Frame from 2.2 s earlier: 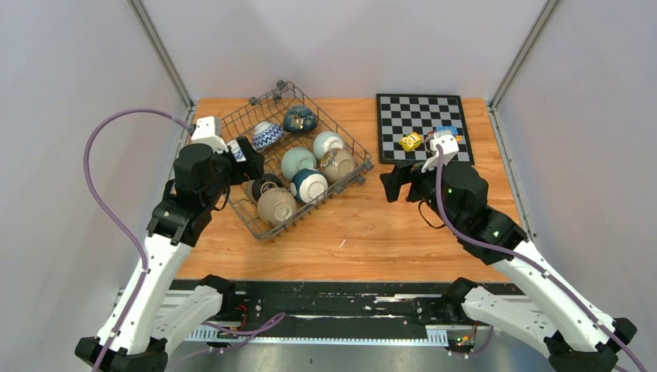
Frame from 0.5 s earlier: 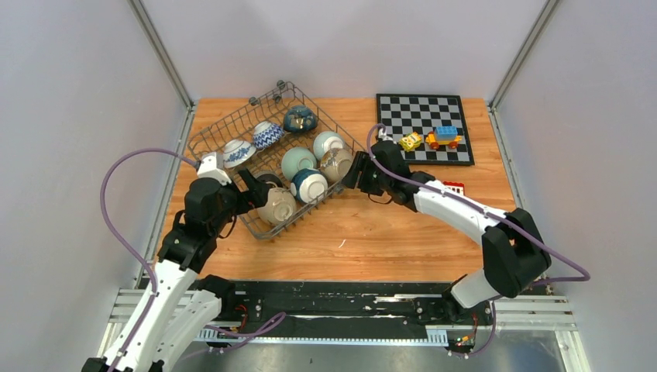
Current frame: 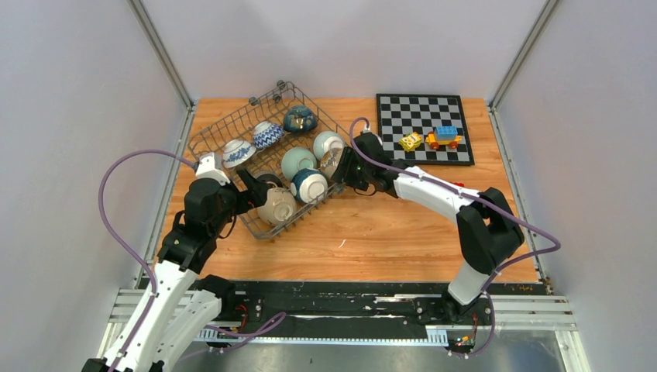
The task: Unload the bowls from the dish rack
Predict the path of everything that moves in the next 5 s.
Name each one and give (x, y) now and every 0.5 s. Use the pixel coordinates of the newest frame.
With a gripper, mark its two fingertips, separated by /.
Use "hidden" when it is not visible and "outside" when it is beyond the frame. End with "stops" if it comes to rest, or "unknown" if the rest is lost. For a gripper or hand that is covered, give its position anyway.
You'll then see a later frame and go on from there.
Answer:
beige bowl with white interior: (276, 206) (276, 206) (276, 206) (276, 206) (276, 206) (276, 206) (276, 206) (280, 206) (290, 206) (304, 202) (315, 196)
dark blue glazed bowl: (300, 119) (300, 119) (300, 119) (300, 119) (300, 119) (300, 119) (300, 119) (297, 119) (291, 119) (286, 118) (282, 116)
white bowl with blue flowers: (239, 153) (239, 153) (239, 153) (239, 153) (239, 153) (239, 153) (239, 153) (239, 155) (239, 162) (242, 168) (246, 170)
pale mint bowl: (328, 145) (328, 145) (328, 145) (328, 145) (328, 145) (328, 145) (328, 145) (327, 143) (325, 139) (324, 133) (323, 127)
brown glazed bowl: (337, 164) (337, 164) (337, 164) (337, 164) (337, 164) (337, 164) (337, 164) (338, 162) (340, 155) (342, 146) (343, 138)
teal bowl with white base: (309, 186) (309, 186) (309, 186) (309, 186) (309, 186) (309, 186) (309, 186) (311, 184) (317, 181) (324, 173) (330, 165)
black patterned bowl: (265, 189) (265, 189) (265, 189) (265, 189) (265, 189) (265, 189) (265, 189) (267, 189) (274, 190) (284, 188) (292, 185)
robot's left gripper: (240, 192)/(266, 183) (239, 193)/(265, 184) (239, 193)/(265, 184) (239, 193)/(265, 184) (233, 200)/(260, 188) (216, 223)/(238, 206) (235, 218)/(241, 212) (242, 213)/(242, 212) (260, 220)/(260, 219) (276, 220)/(276, 220) (289, 223)/(296, 212)
robot's right gripper: (332, 179)/(346, 183) (335, 182)/(346, 185) (336, 181)/(343, 184) (342, 179)/(347, 180) (349, 183)/(362, 185) (334, 192)/(346, 192) (338, 199)/(358, 197) (345, 204)/(369, 204) (346, 204)/(367, 209) (346, 206)/(366, 209) (345, 202)/(367, 203)

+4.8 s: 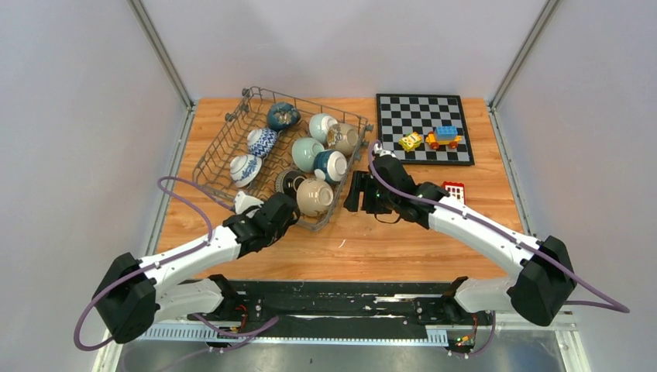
beige bowl with white interior: (314, 196) (318, 195) (318, 195) (318, 195) (328, 189) (334, 182) stops
dark blue glazed bowl: (283, 116) (280, 117) (280, 117) (280, 117) (272, 120) (264, 123) stops
white bowl with blue flowers: (245, 170) (246, 172) (246, 172) (246, 172) (251, 178) (256, 185) stops
pale mint bowl: (323, 127) (321, 126) (321, 126) (321, 126) (313, 122) (306, 119) stops
brown glazed bowl: (343, 139) (342, 136) (342, 136) (342, 136) (336, 128) (330, 122) stops
teal bowl with white base: (330, 165) (331, 163) (331, 163) (331, 163) (333, 155) (333, 149) stops
black patterned bowl: (292, 185) (295, 185) (295, 185) (295, 185) (302, 184) (310, 181) stops
robot's left gripper: (288, 219)/(291, 214) (277, 232)/(295, 213) (266, 213)/(292, 208) (257, 214)/(284, 211) (257, 218)/(283, 214) (252, 211)/(279, 206) (248, 207)/(276, 202) (248, 195)/(277, 191) (303, 194)/(326, 191) (312, 195)/(327, 188) (309, 195)/(323, 186)
robot's right gripper: (346, 203)/(367, 205) (344, 199)/(366, 199) (339, 185)/(354, 185) (340, 185)/(347, 184) (349, 174)/(351, 174) (354, 164)/(354, 164) (353, 160)/(369, 159) (367, 179)/(383, 174) (367, 202)/(381, 198) (353, 187)/(370, 183) (343, 168)/(357, 166)

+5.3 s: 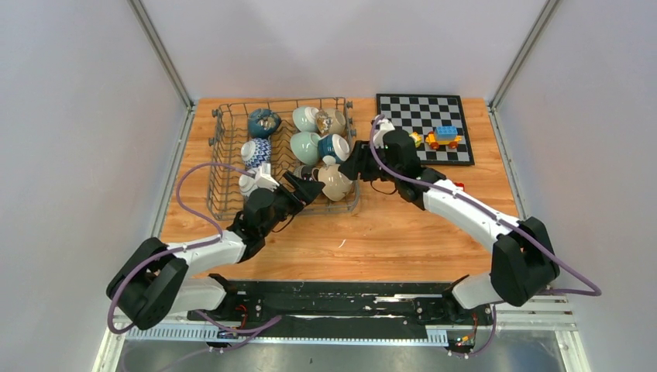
robot's left gripper: (310, 193)/(323, 182) (316, 194)/(327, 184) (324, 190)/(334, 182) (317, 194)/(332, 187) (317, 197)/(334, 190) (320, 195)/(335, 189) (325, 190)/(338, 185) (329, 190)/(340, 186) (331, 190)/(340, 187) (332, 189)/(338, 187) (336, 183)/(340, 182)

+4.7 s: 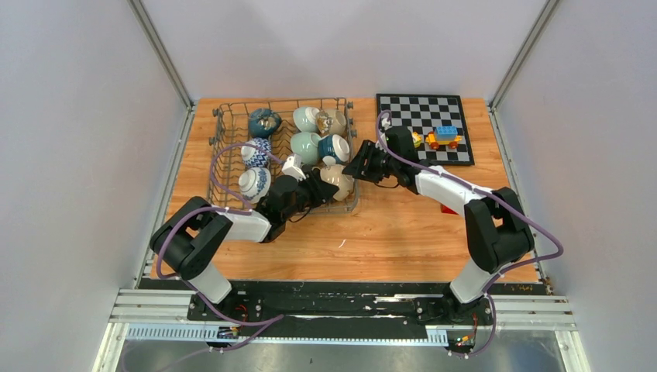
beige bowl with white interior: (337, 182) (339, 181) (340, 181) (340, 181) (341, 181) (341, 179) (342, 177) (334, 177) (317, 193) (315, 223) (325, 250)
robot's left gripper: (333, 189)/(338, 187) (338, 181)/(340, 180) (340, 182)/(344, 181) (342, 182)/(343, 182) (344, 181)/(346, 181) (346, 178)/(347, 177) (346, 174)/(347, 174) (338, 174)/(338, 175) (328, 219)/(329, 221) (324, 247)/(324, 249) (323, 272)/(322, 274)
robot's right gripper: (343, 171)/(353, 175) (344, 171)/(353, 175) (343, 172)/(352, 175) (344, 171)/(352, 174) (345, 167)/(361, 172) (356, 160)/(374, 162) (362, 164)/(379, 165) (379, 172)/(401, 172) (394, 204)/(415, 195) (382, 215)/(402, 205) (346, 224)/(363, 209)

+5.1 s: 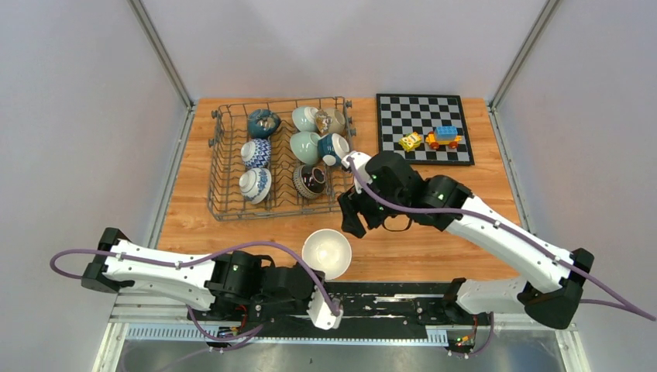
beige bowl with white interior: (326, 254) (330, 258) (332, 261) (332, 260) (340, 251) (350, 240) (359, 228) (356, 229) (355, 230) (354, 232) (351, 237)
robot's left gripper: (324, 275)/(323, 277) (328, 280)/(327, 281) (328, 282)/(328, 284) (330, 282)/(330, 284) (316, 238)/(330, 273) (308, 218)/(338, 225) (319, 222)/(343, 219) (330, 223)/(344, 223) (333, 226)/(338, 226) (335, 228)/(336, 228) (331, 232)/(332, 232)
robot's right gripper: (343, 227)/(360, 211) (343, 236)/(353, 223) (344, 245)/(350, 236) (344, 243)/(344, 243) (363, 227)/(363, 227) (387, 227)/(387, 227) (380, 223)/(380, 223) (375, 226)/(375, 226) (374, 227)/(374, 227) (368, 228)/(376, 227) (366, 230)/(380, 223)

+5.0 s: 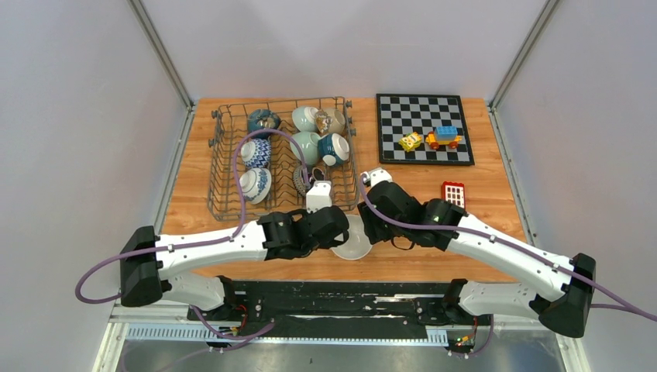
beige bowl with white interior: (351, 237) (351, 239) (352, 239) (382, 200) (409, 166) (421, 172) (424, 178) (422, 181) stops
robot's left gripper: (331, 232)/(332, 232) (332, 234)/(332, 234) (332, 235)/(333, 235) (309, 220)/(341, 221) (268, 221)/(298, 220) (261, 226)/(291, 224) (270, 228)/(300, 226) (273, 230)/(301, 229) (271, 232)/(300, 230) stops
robot's right gripper: (366, 230)/(380, 223) (366, 234)/(373, 231) (370, 230)/(370, 230) (397, 206)/(397, 206) (421, 166)/(421, 166) (445, 191)/(445, 191) (442, 188)/(442, 188) (436, 197)/(436, 197) (442, 194)/(442, 194) (438, 193)/(442, 196) (431, 177)/(455, 192)

